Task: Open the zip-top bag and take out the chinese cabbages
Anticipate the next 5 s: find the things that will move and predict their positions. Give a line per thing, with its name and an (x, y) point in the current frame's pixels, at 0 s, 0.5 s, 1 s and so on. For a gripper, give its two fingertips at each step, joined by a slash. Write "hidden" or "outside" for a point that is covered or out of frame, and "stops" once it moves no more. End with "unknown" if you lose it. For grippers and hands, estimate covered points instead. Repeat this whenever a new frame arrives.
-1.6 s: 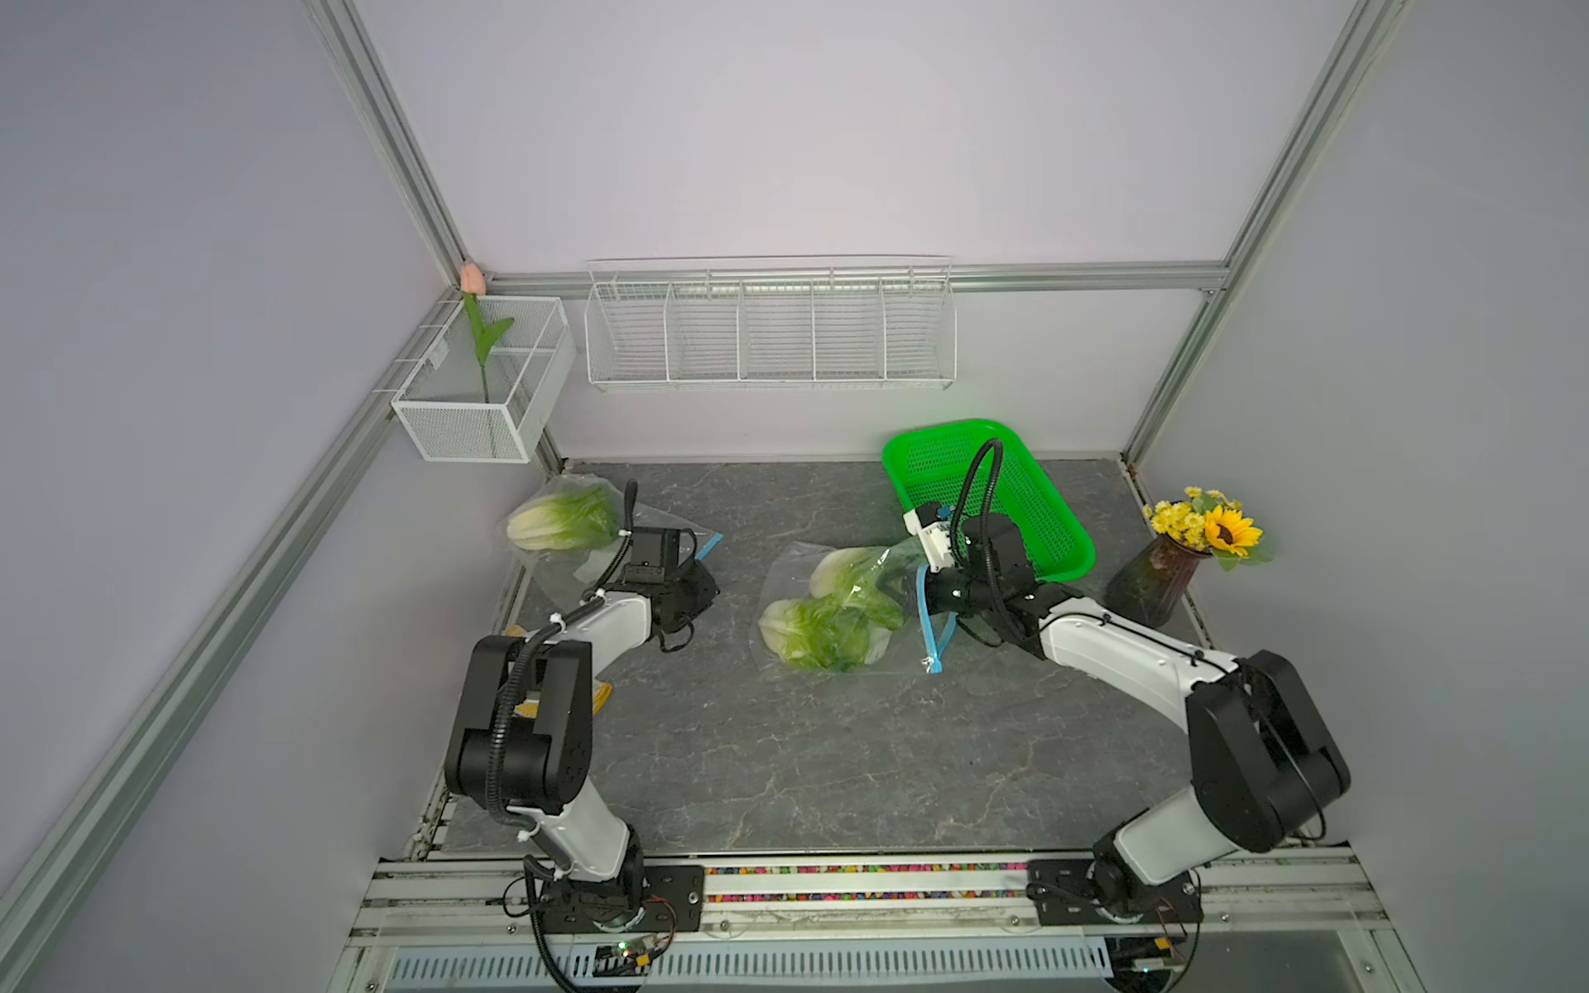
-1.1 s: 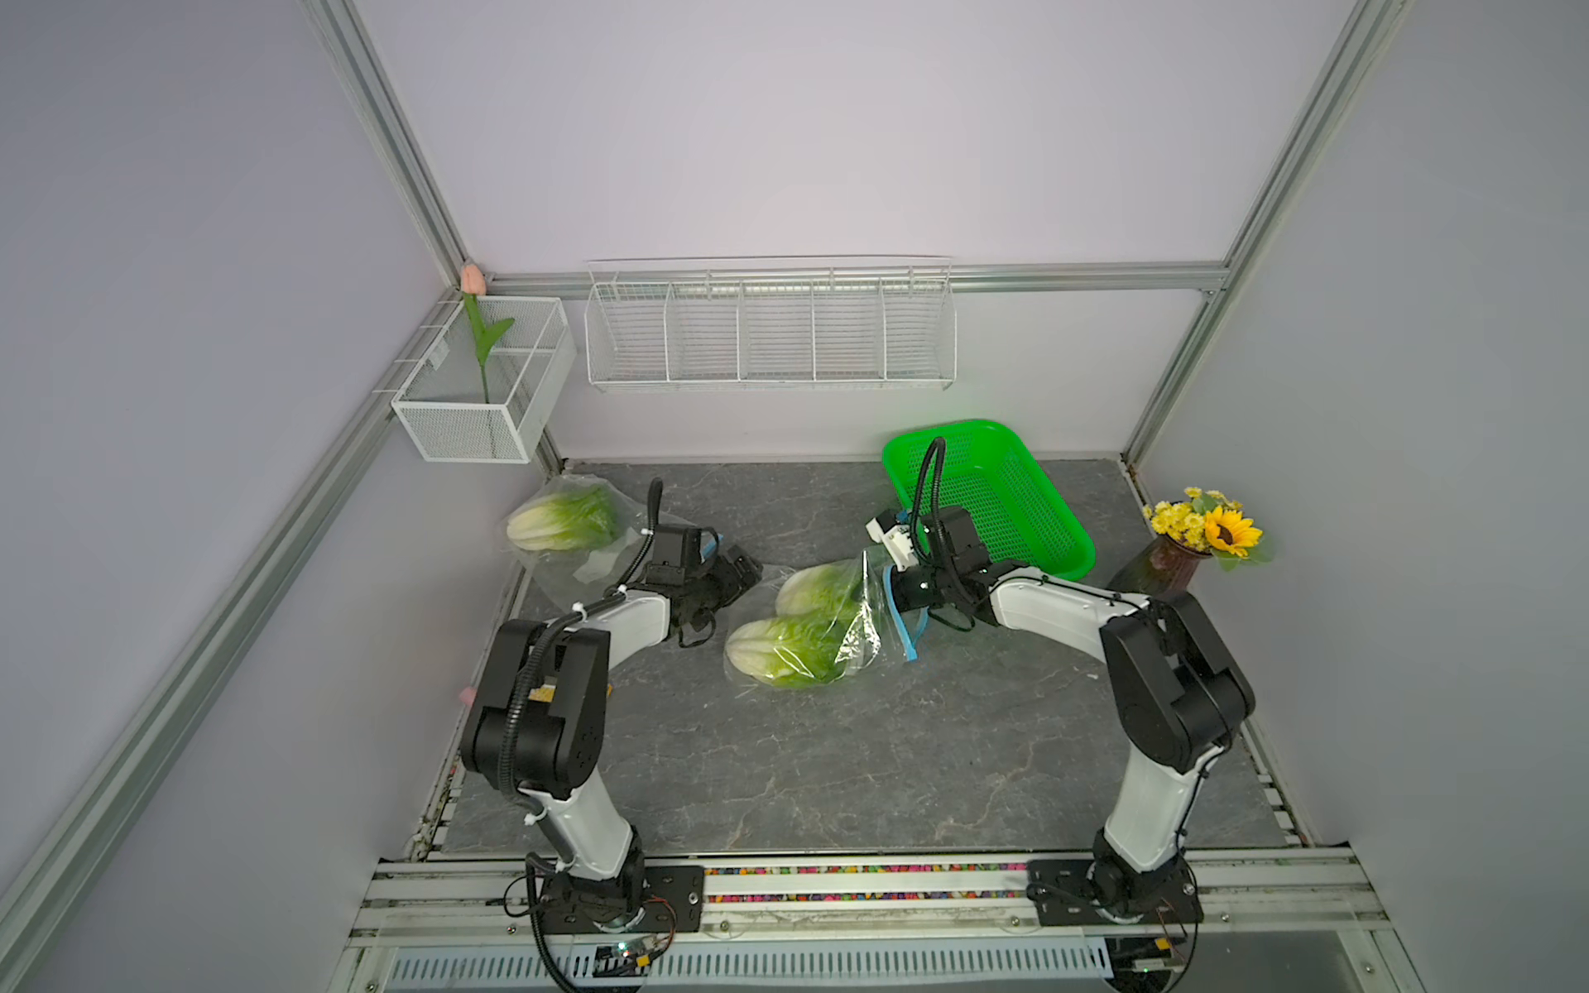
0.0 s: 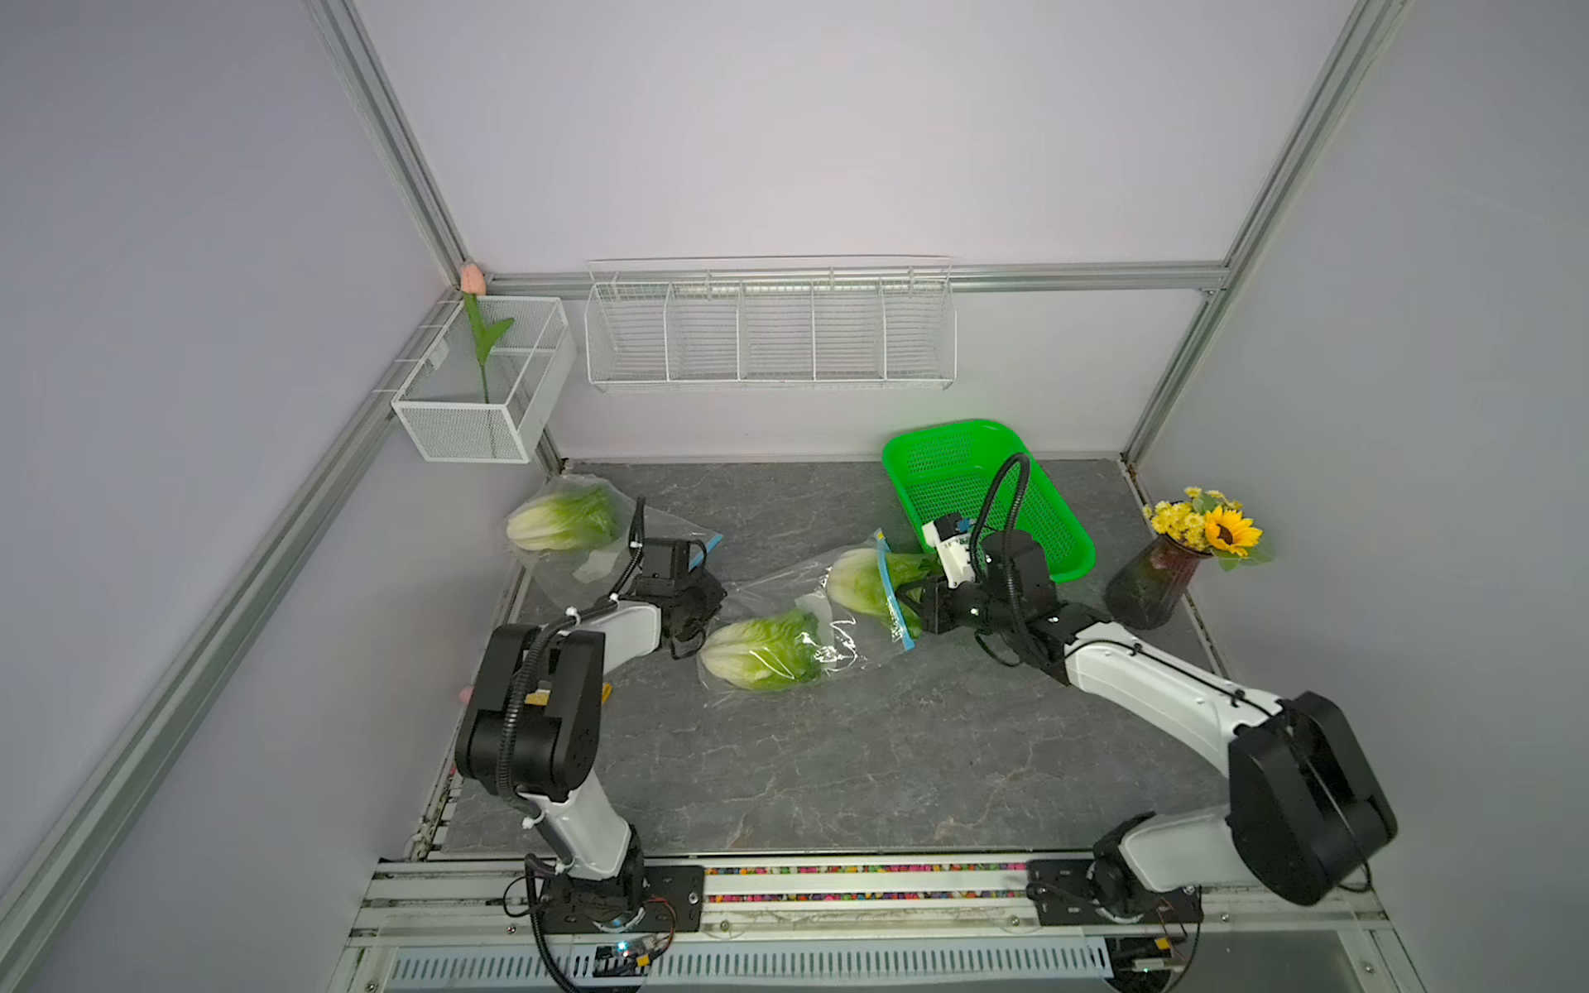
chinese cabbage: (876, 581) (910, 534) (944, 486) stops
robot's left gripper: (715, 599)/(716, 598) (710, 599)/(711, 598) (710, 597)/(711, 596) (714, 598)/(715, 597) (714, 595)/(716, 594) (684, 602)/(718, 575) (684, 659)/(724, 628) (702, 648)/(709, 643) (713, 617)/(714, 617) (717, 611)/(718, 610) (723, 608)/(724, 608)
robot's right gripper: (896, 592)/(898, 592) (974, 520)/(976, 520) (967, 482)/(968, 483) (937, 483)/(945, 488) (940, 487)/(968, 502) (951, 511)/(983, 518) (930, 591)/(949, 591) (908, 587)/(921, 586) (908, 549)/(921, 550) (897, 563)/(905, 563) (867, 574)/(874, 574)

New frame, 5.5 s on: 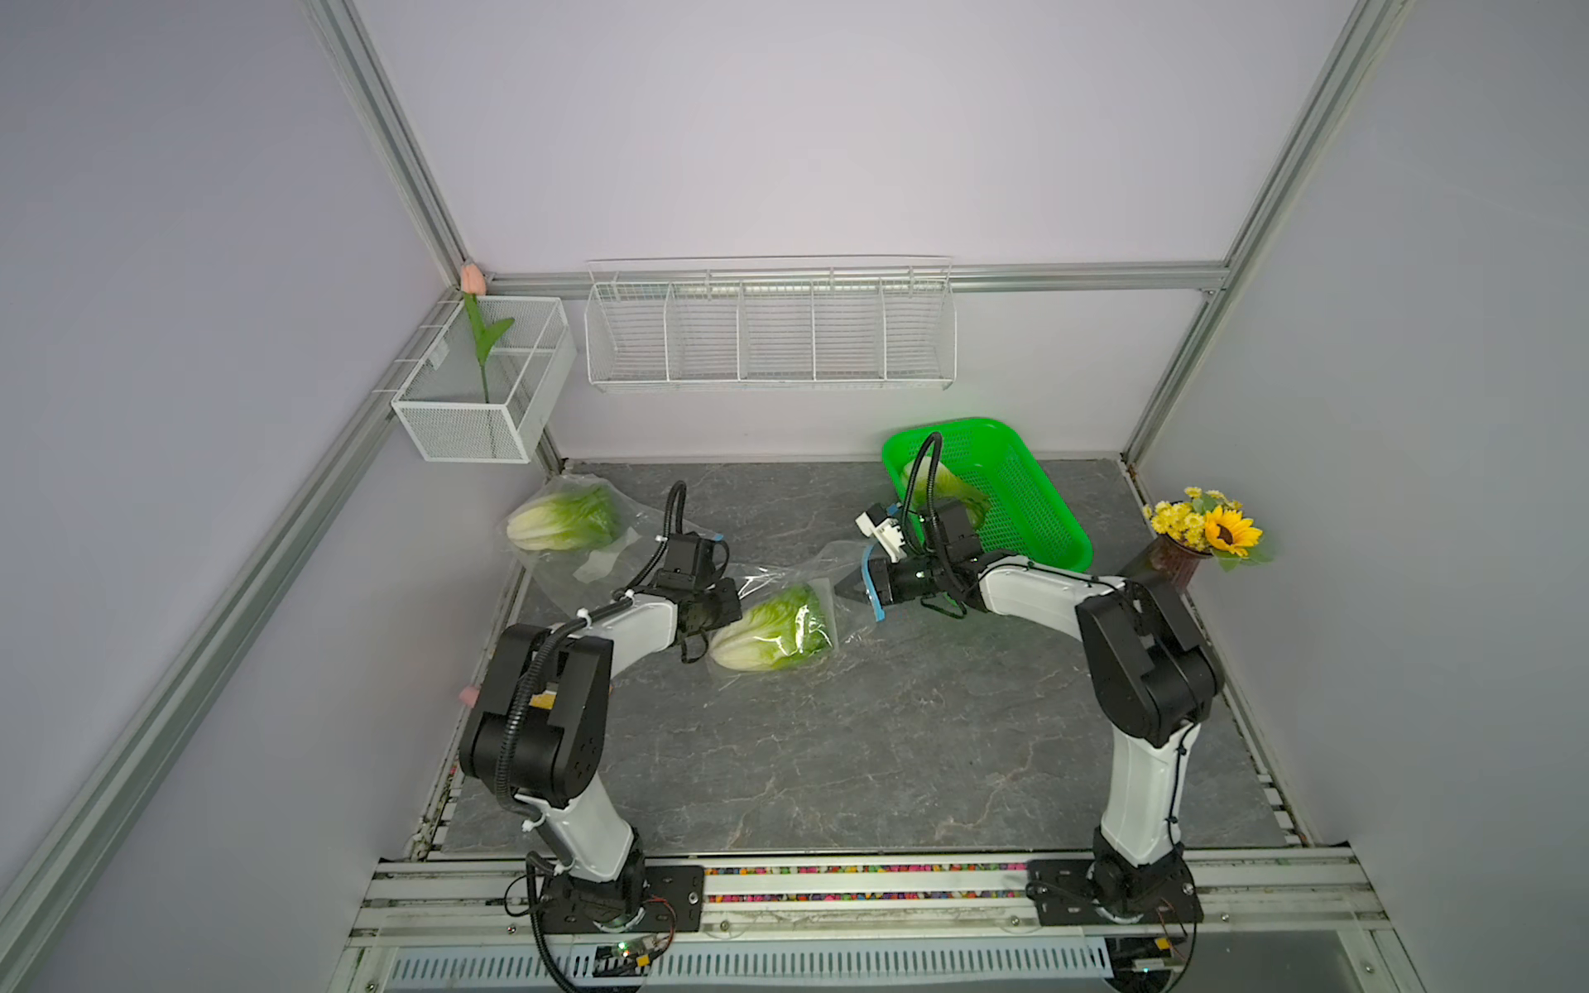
robot's right gripper: (835, 591)/(843, 590) (821, 613)/(831, 612) (819, 619)/(827, 615) (806, 614)/(810, 611) (839, 587)/(848, 585) (806, 609)/(821, 603) (810, 600)/(820, 597) (802, 618)/(817, 611) (811, 602)/(828, 604) (816, 587)/(830, 591) (832, 592)/(846, 595)

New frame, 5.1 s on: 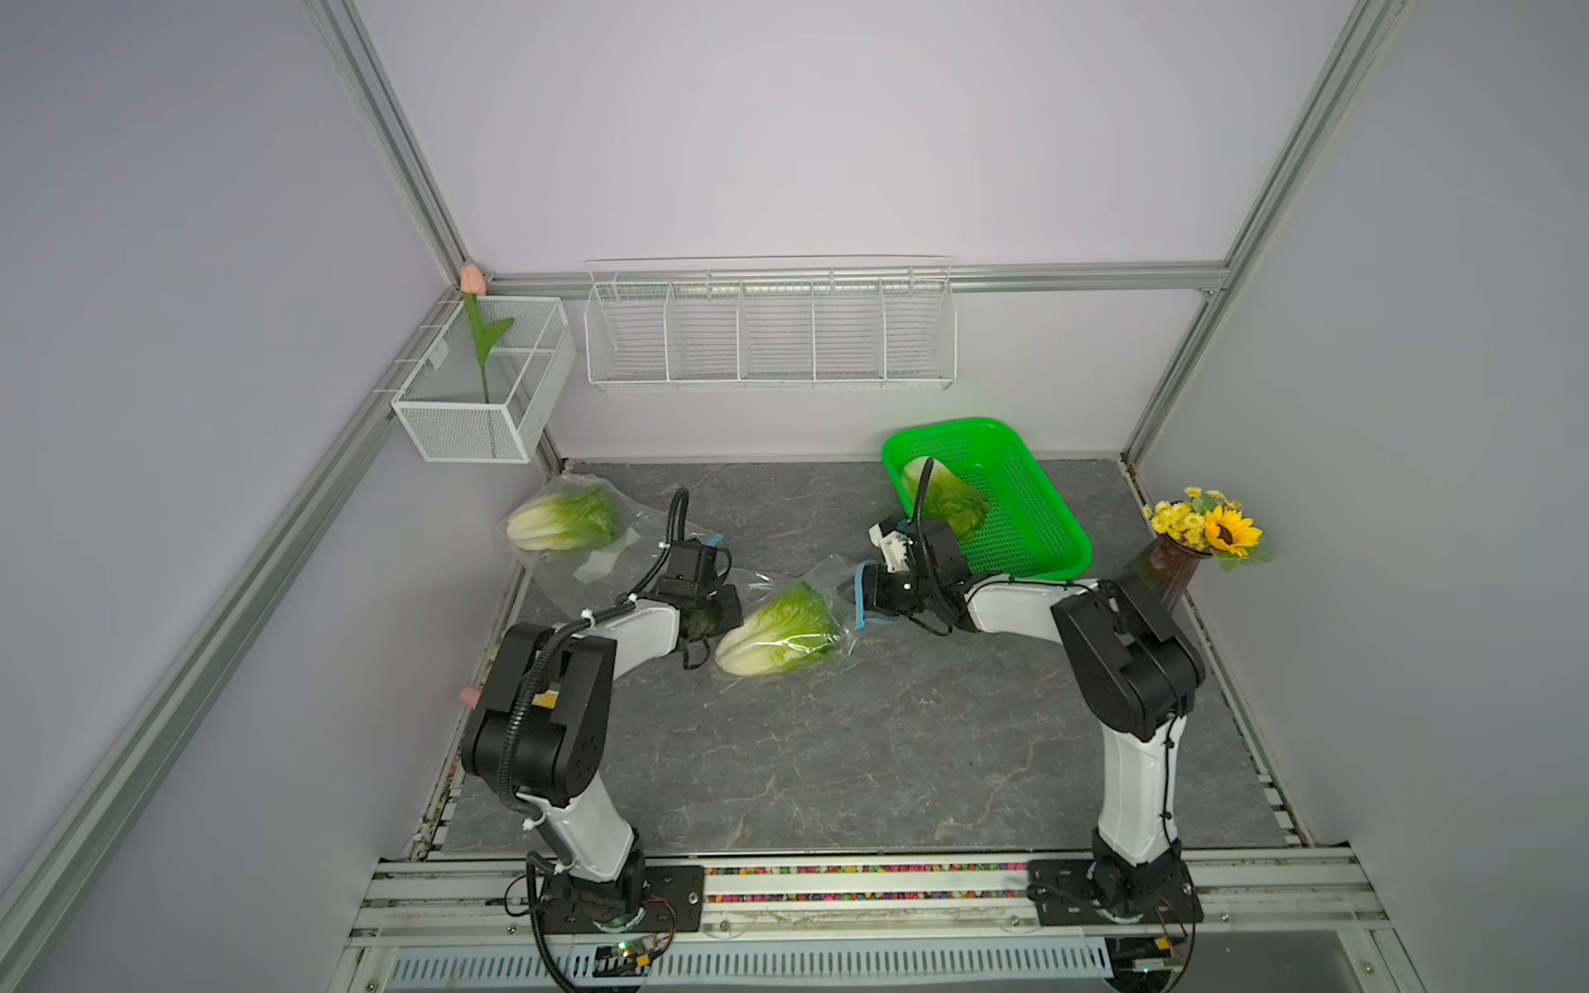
chinese cabbage: (780, 633) (772, 637) (772, 645) (763, 649) (774, 642) (802, 624) (827, 608) (839, 601) (815, 606) (819, 599) (865, 588)
robot's left gripper: (726, 613)/(727, 613) (726, 614)/(727, 614) (726, 614)/(727, 614) (724, 614)/(726, 613) (715, 615)/(722, 613) (716, 611)/(717, 610) (708, 616)/(709, 616) (693, 630)/(732, 602) (736, 624)/(736, 624) (736, 624)/(737, 623) (711, 621)/(712, 620)
robot's right gripper: (837, 591)/(850, 595) (802, 599)/(817, 600) (809, 629)/(825, 627) (775, 626)/(790, 623) (795, 634)/(797, 633) (823, 616)/(824, 615) (859, 595)/(860, 595) (859, 588)/(862, 588) (831, 604)/(850, 602) (832, 602)/(834, 602) (880, 589)/(882, 589)

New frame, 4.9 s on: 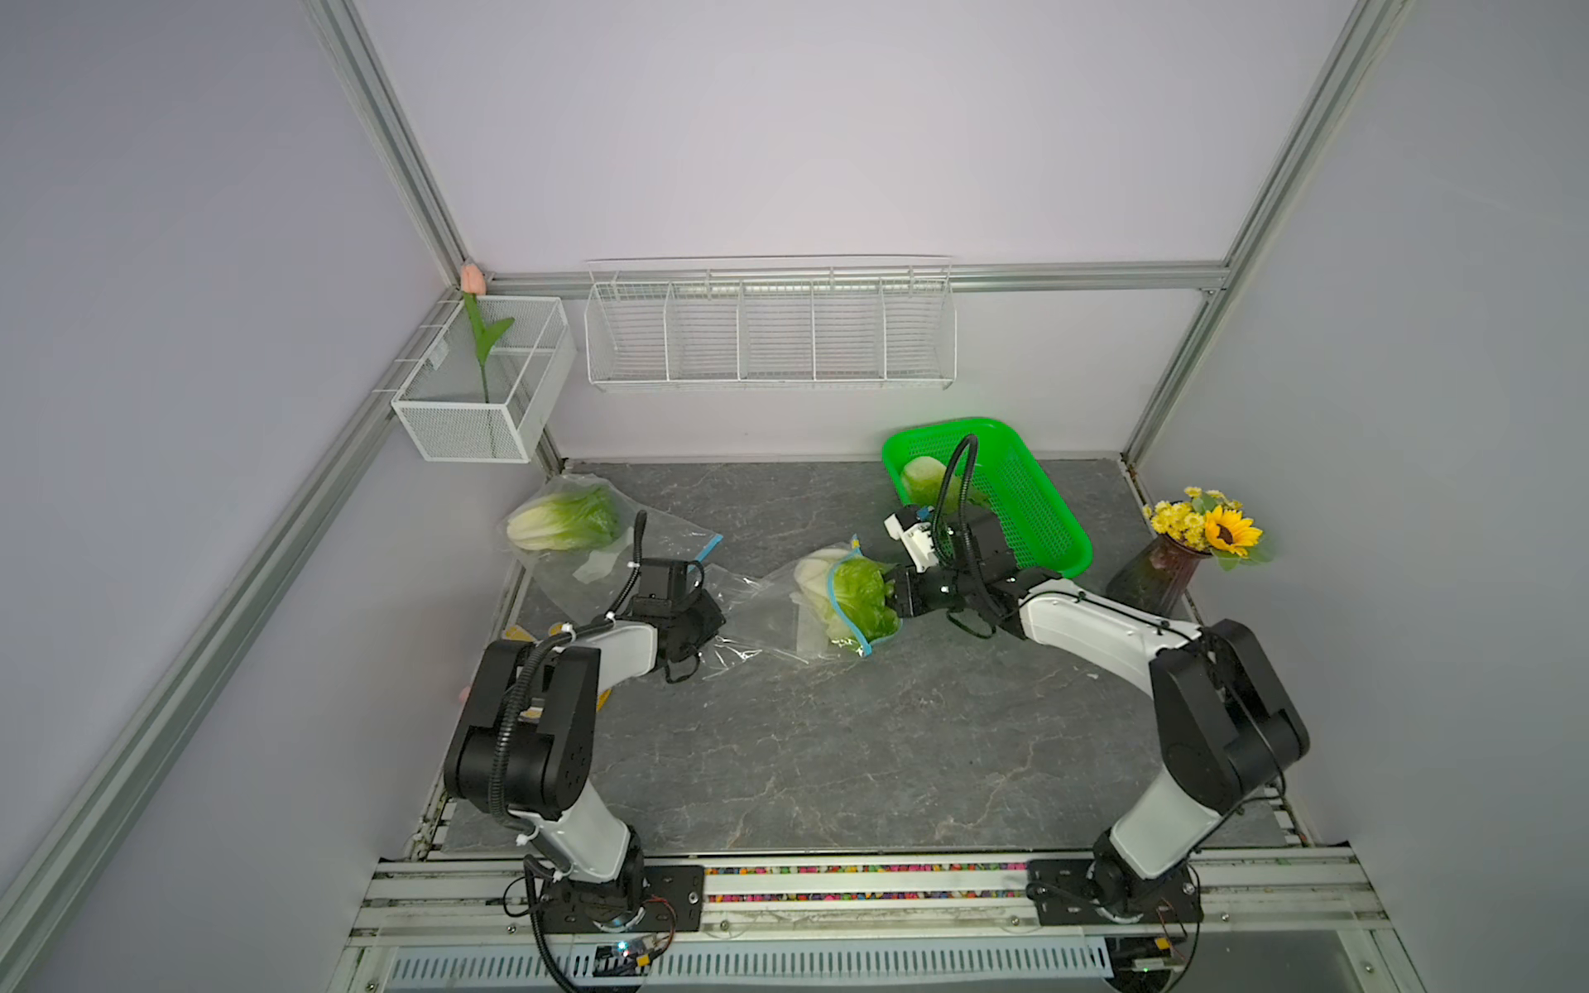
chinese cabbage: (847, 596) (916, 566) (996, 521) (1015, 472) (1004, 463) (1007, 467) (1011, 471) (1012, 485) (1010, 511) (1010, 511) (1003, 498)
robot's left gripper: (713, 622)/(714, 621) (707, 625)/(708, 625) (684, 627)/(712, 607) (699, 559)/(756, 546) (813, 533)/(864, 572) (824, 532)/(872, 578) (824, 534)/(872, 579) (825, 537)/(873, 581) (822, 547)/(869, 591) stops
robot's right gripper: (867, 591)/(868, 591) (927, 569)/(929, 568) (999, 515)/(1001, 515) (1021, 446)/(1023, 446) (995, 451)/(999, 452) (982, 467)/(1007, 469) (1005, 450)/(1042, 452) (1002, 453)/(1014, 454) (1008, 500)/(1038, 504) (1012, 482)/(1048, 508) (1012, 498)/(1019, 506)

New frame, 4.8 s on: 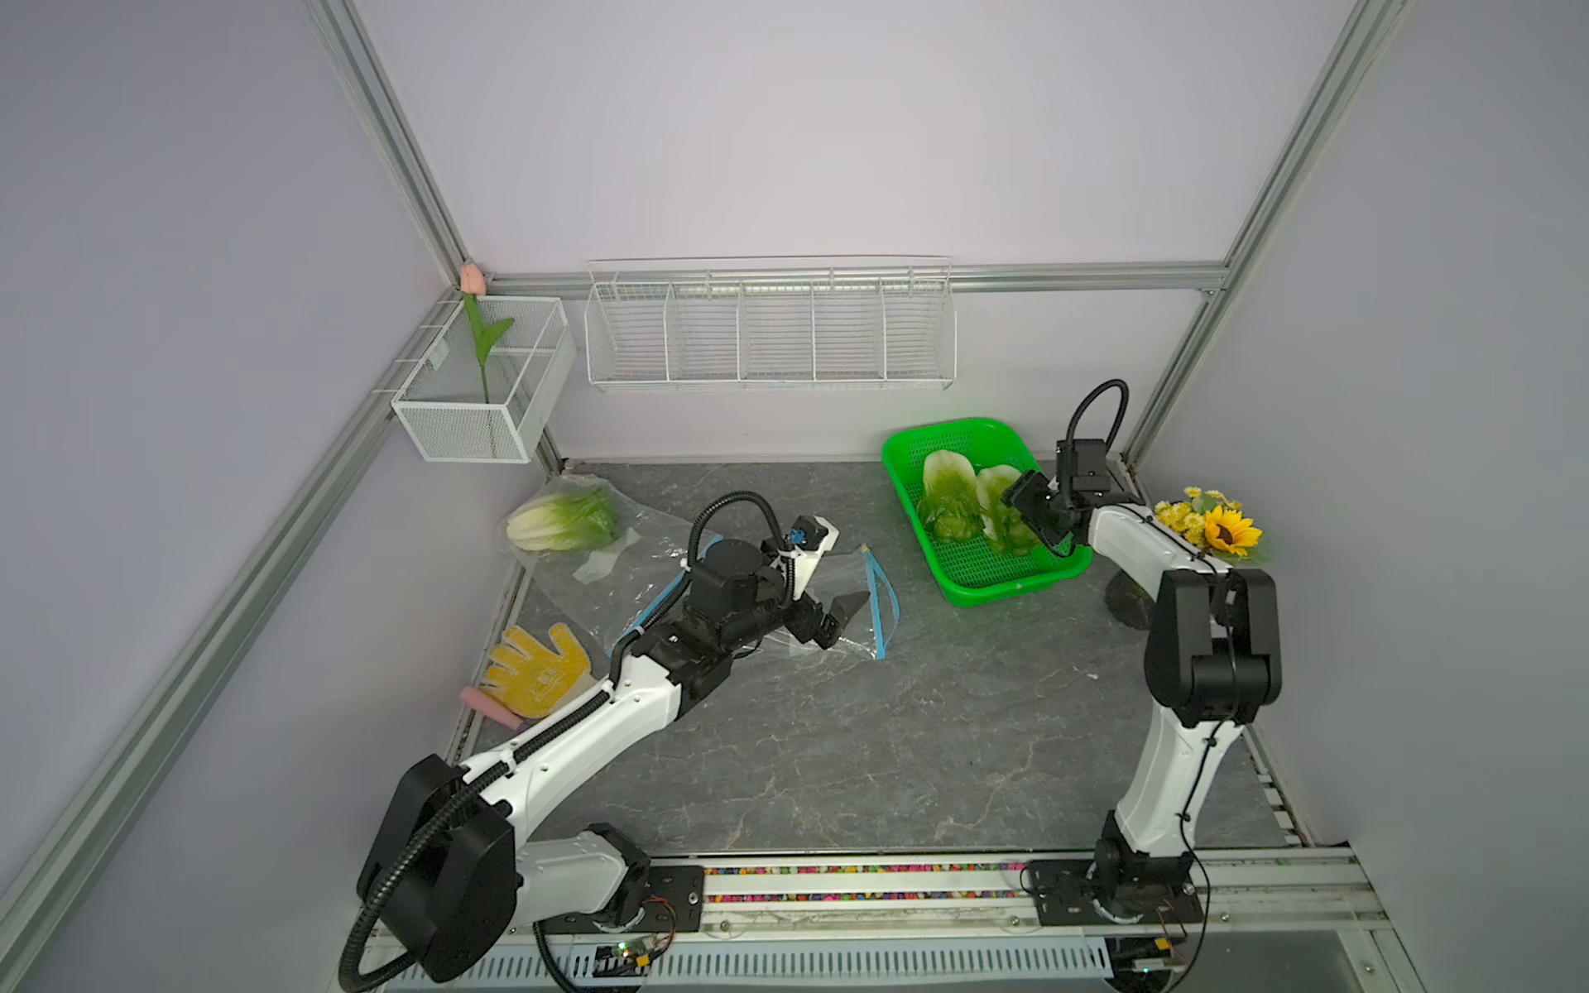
zip-top bag with blue seal: (794, 608) (794, 608) (794, 608) (794, 608) (794, 608) (794, 608) (800, 569) (802, 522) (799, 501) stops
chinese cabbage: (1006, 506) (999, 484) (990, 466) stops
robot's left gripper: (818, 550)/(866, 595) (818, 550)/(866, 595) (819, 551)/(866, 595) (798, 546)/(852, 580) (675, 573)/(739, 563) (673, 613)/(712, 595) (711, 577)/(711, 576) (728, 483)/(729, 482) (689, 534)/(732, 499) (594, 623)/(631, 573) (615, 641)/(637, 596)
robot's right gripper: (1007, 493)/(1031, 518) (1006, 491)/(1007, 492) (1001, 447)/(1003, 449) (990, 461)/(1010, 482) (977, 449)/(1018, 466) (943, 515)/(995, 513) (952, 520)/(1004, 511) (956, 529)/(1007, 520) (947, 537)/(991, 527) (903, 557)/(941, 536) (869, 579)/(898, 545)

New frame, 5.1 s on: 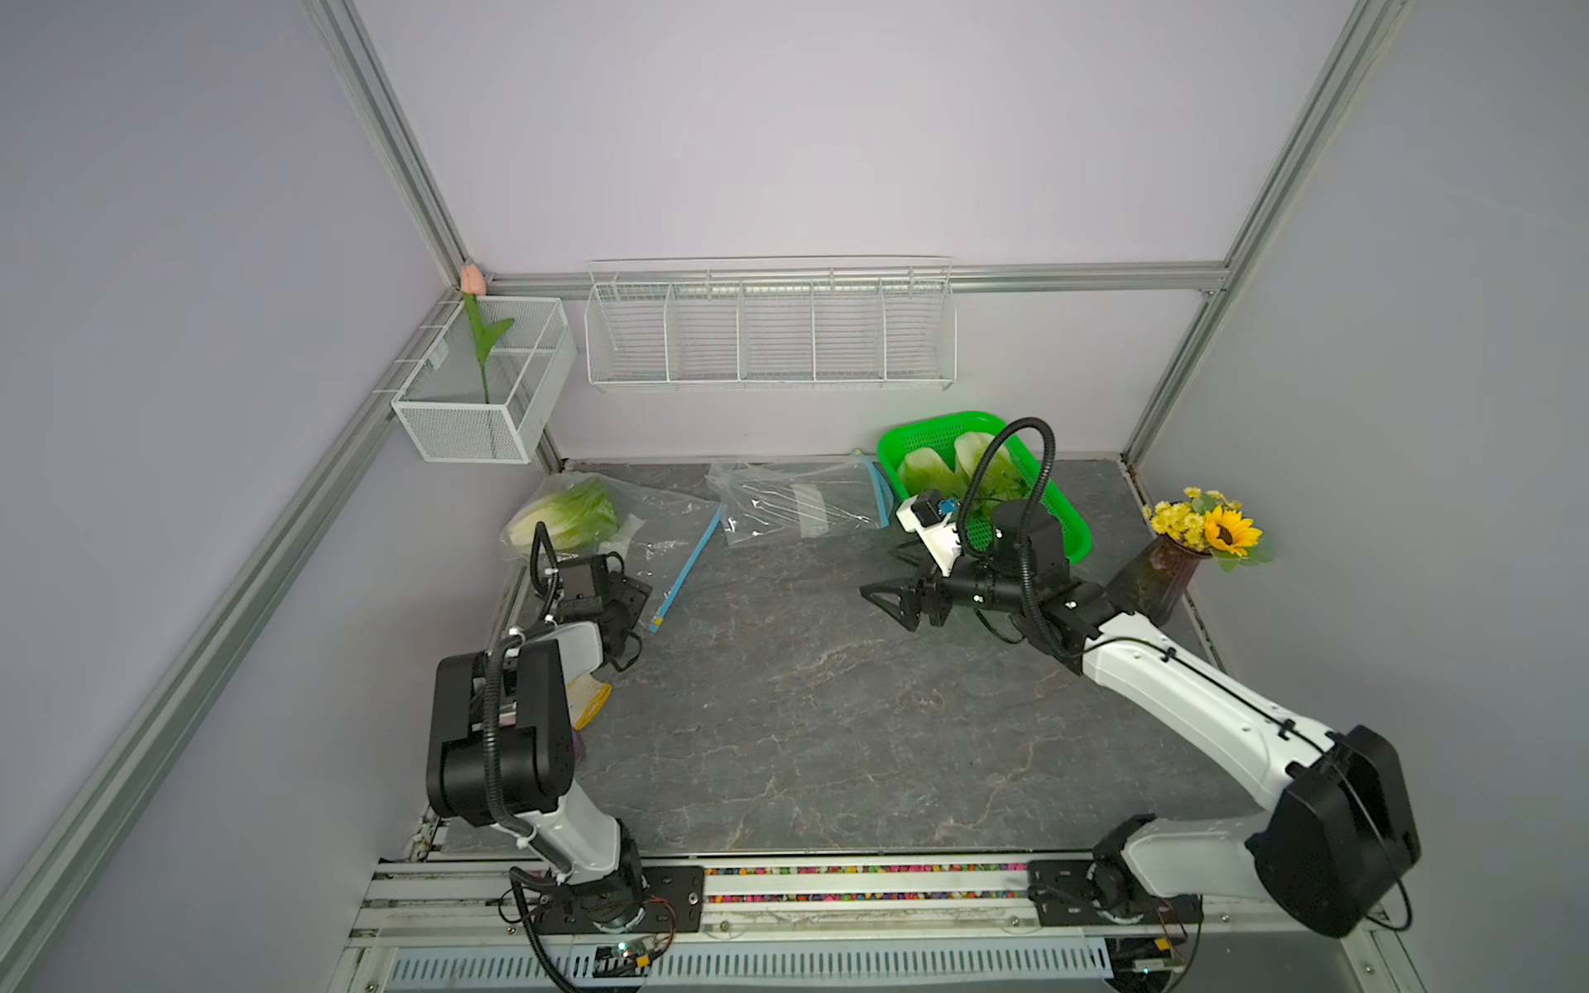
zip-top bag with blue seal: (799, 501) (799, 501) (798, 502) (797, 504) (797, 504) (797, 504) (797, 504) (797, 504) (799, 504) (817, 517) (839, 536)
zip-top bag with blue seal: (608, 539) (611, 539) (619, 534) (651, 537) (710, 545) (718, 550) (718, 551) (714, 551) (728, 556) (804, 579) (881, 603)
chinese cabbage: (564, 519) (566, 519) (576, 540) (612, 580) (683, 607) (695, 613) (697, 613) (698, 611) (702, 610) (779, 626) (886, 653)
robot's left gripper: (620, 628)/(638, 588) (638, 603)/(639, 602) (608, 568)/(608, 567) (648, 557)/(648, 556) (715, 551)/(716, 550) (713, 554)/(714, 554) (711, 557)/(712, 556) (710, 556)/(711, 556) (695, 562)/(719, 552) (662, 542)/(722, 537) (771, 531)/(827, 562)
robot's right gripper: (861, 590)/(887, 552) (848, 590)/(878, 562) (811, 583)/(845, 567) (774, 551)/(809, 546) (760, 534)/(787, 544) (765, 511)/(770, 516) (766, 503)/(771, 508) (747, 493)/(759, 505) (753, 512)/(754, 513) (831, 524)/(833, 525) (903, 509)/(907, 511)

